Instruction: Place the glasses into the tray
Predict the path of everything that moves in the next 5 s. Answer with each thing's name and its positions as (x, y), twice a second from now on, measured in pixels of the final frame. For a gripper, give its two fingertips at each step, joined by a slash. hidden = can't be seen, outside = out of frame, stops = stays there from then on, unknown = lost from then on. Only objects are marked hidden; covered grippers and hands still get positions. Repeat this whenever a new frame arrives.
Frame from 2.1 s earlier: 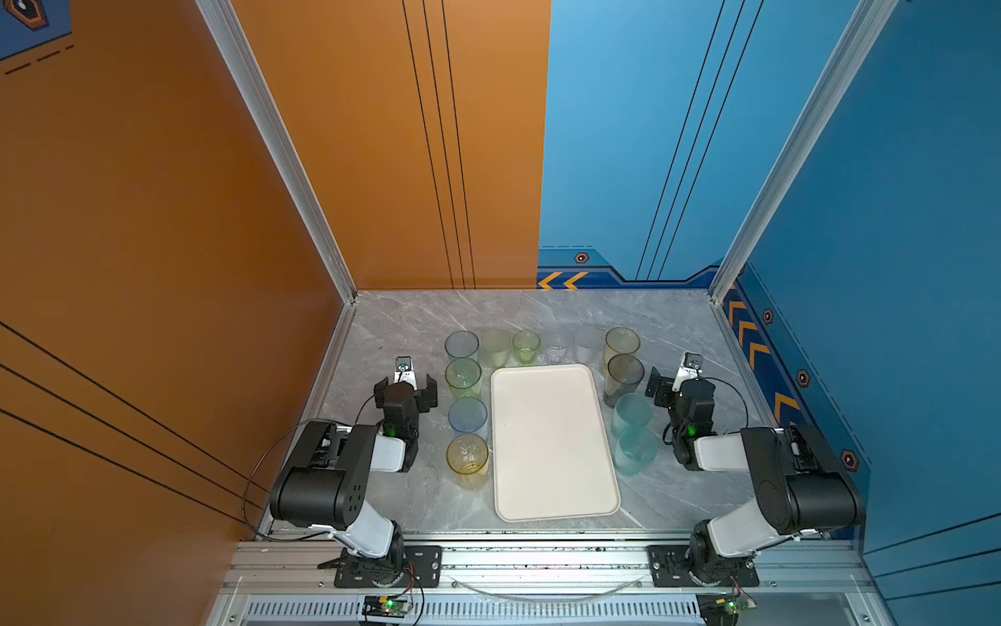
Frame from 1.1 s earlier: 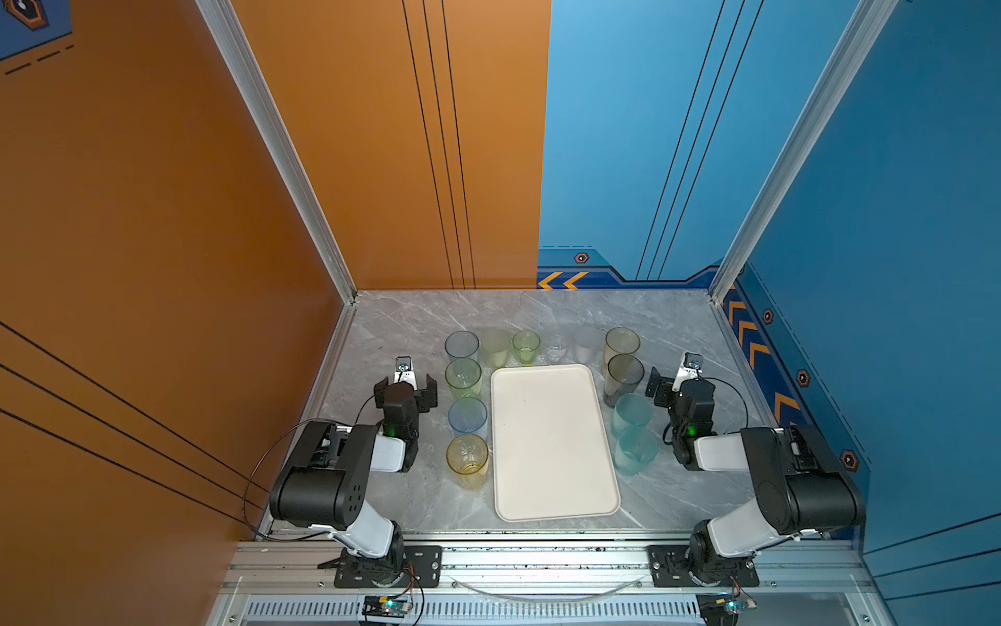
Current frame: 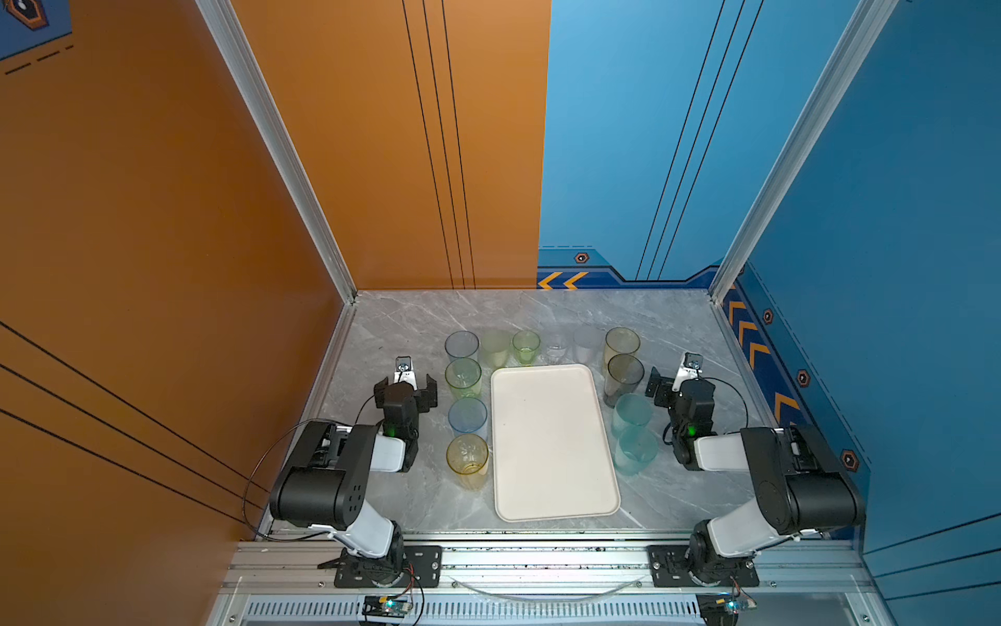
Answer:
robot's left gripper: (390, 379)/(427, 377) (390, 379)/(427, 377) (390, 379)/(427, 377) (390, 379)/(427, 377) (390, 379)/(427, 377) (390, 379)/(427, 377) (390, 379)/(427, 377) (390, 379)/(427, 377) (390, 379)/(427, 377) (398, 378)/(426, 377) (394, 374)/(407, 372)

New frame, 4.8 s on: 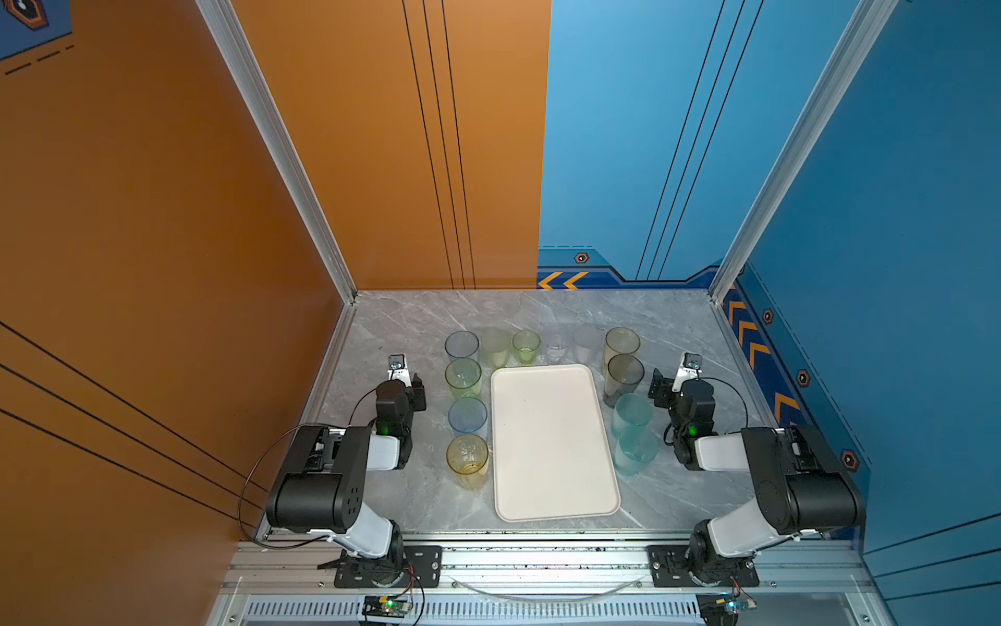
robot's left gripper: (399, 377)/(416, 376) (397, 357)/(410, 355) (400, 339)/(411, 338) (416, 345)/(428, 343) stops
robot's right gripper: (658, 371)/(691, 377) (678, 365)/(711, 375) (664, 302)/(698, 308) (573, 313)/(593, 309) (540, 324)/(547, 322) (533, 344)/(541, 342) stops

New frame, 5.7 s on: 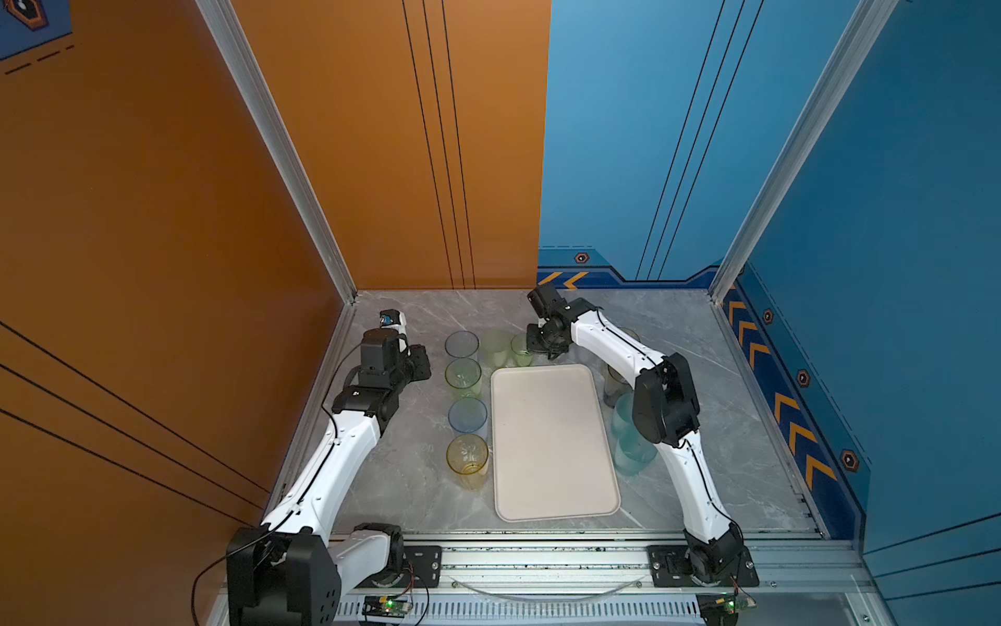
small bright green glass: (524, 349) (525, 347) (528, 344) (510, 368) (507, 377) stops
robot's right gripper: (535, 348)/(539, 348) (539, 350)/(540, 350) (547, 334)/(548, 334) (523, 364)/(524, 364) (520, 368)/(521, 368) (523, 367)/(524, 367) (520, 371)/(521, 370) (520, 372)/(523, 371) (519, 372)/(526, 368) (520, 351)/(529, 348) (513, 335)/(522, 333)

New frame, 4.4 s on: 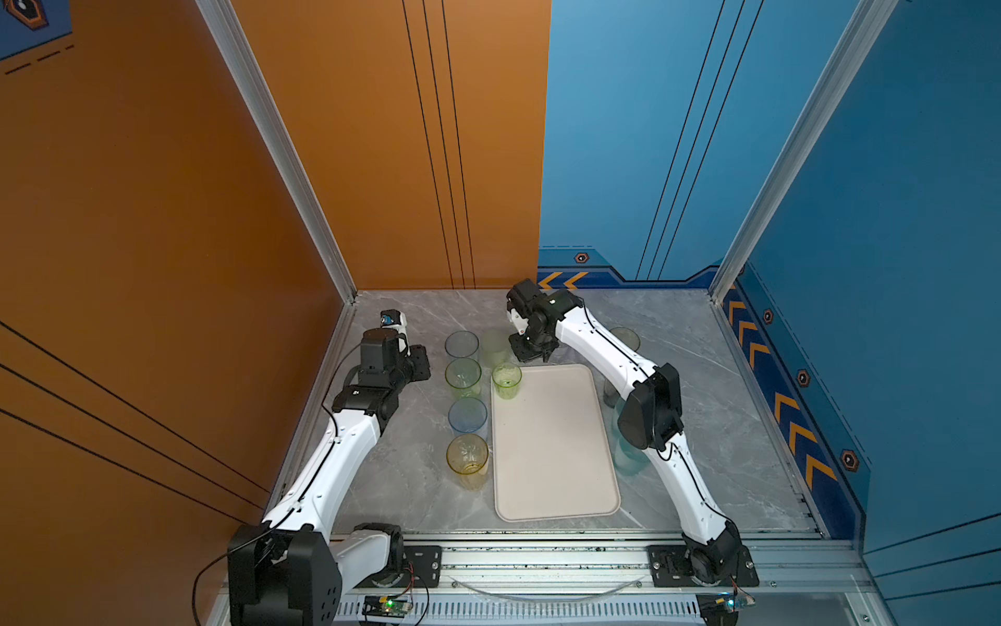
robot's left gripper: (412, 352)/(425, 350) (413, 355)/(425, 354) (415, 351)/(428, 350) (415, 350)/(428, 349) (417, 341)/(430, 341) (456, 284)/(468, 287) (484, 303)/(493, 307) (487, 316)/(494, 320) (489, 324)/(497, 328) stops
robot's right gripper: (520, 358)/(528, 355) (514, 338)/(523, 336) (510, 334)/(519, 333) (508, 336)/(516, 335) (507, 334)/(515, 333) (557, 299)/(567, 299) (604, 326)/(614, 327) (612, 334)/(623, 334) stops

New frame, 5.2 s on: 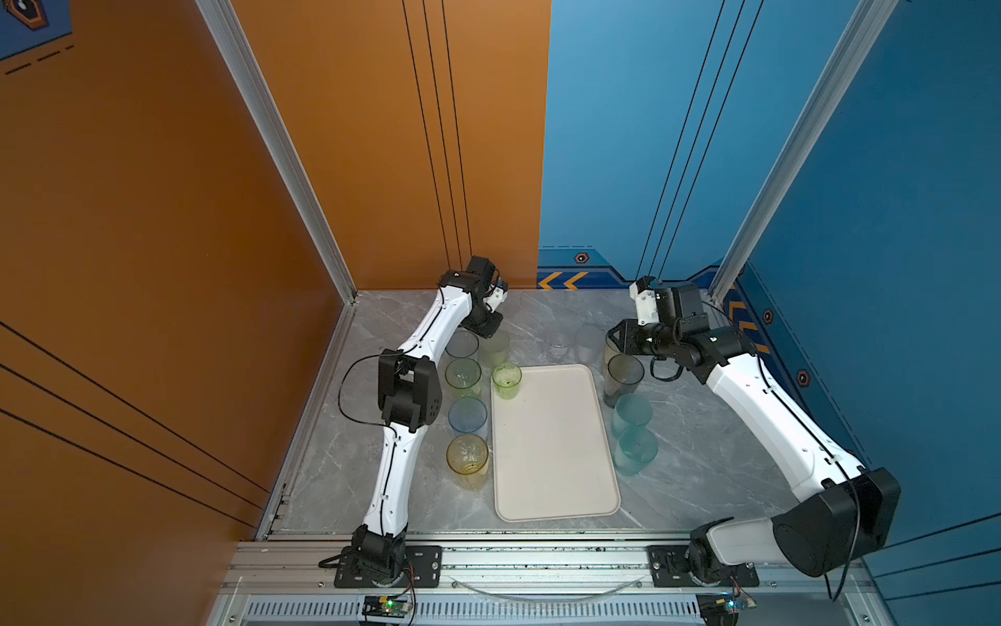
frosted pale green glass: (494, 347) (494, 347) (495, 347) (497, 346) (499, 340) (512, 331) (548, 350) (548, 371) (542, 373) stops
robot's left gripper: (485, 330)/(492, 334) (486, 332)/(491, 335) (487, 335)/(490, 337) (488, 335)/(490, 336) (491, 326)/(493, 327) (501, 310)/(503, 311) (541, 337)/(543, 339) (540, 354)/(541, 355) (532, 357)/(533, 358) stops

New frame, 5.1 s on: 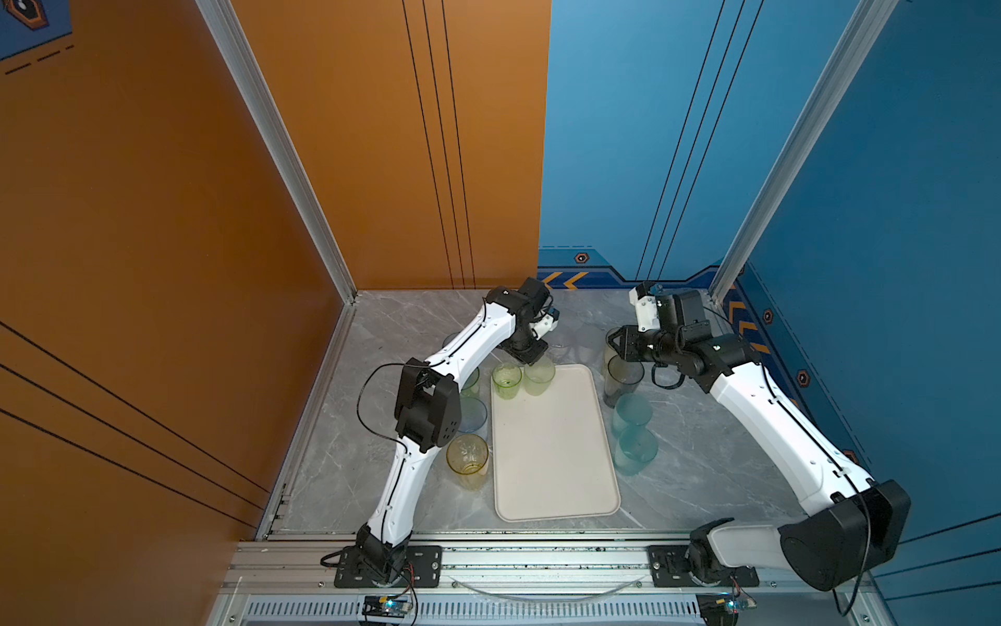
robot's left gripper: (530, 360)/(531, 361) (526, 363)/(532, 367) (529, 354)/(534, 358) (534, 327)/(540, 330) (538, 321)/(545, 325) (541, 324)/(549, 328) (541, 330)/(549, 334) stops
robot's right gripper: (611, 339)/(621, 340) (611, 339)/(621, 340) (611, 339)/(621, 340) (611, 340)/(621, 340) (624, 339)/(634, 340) (634, 337)/(644, 338) (637, 337)/(648, 338) stops

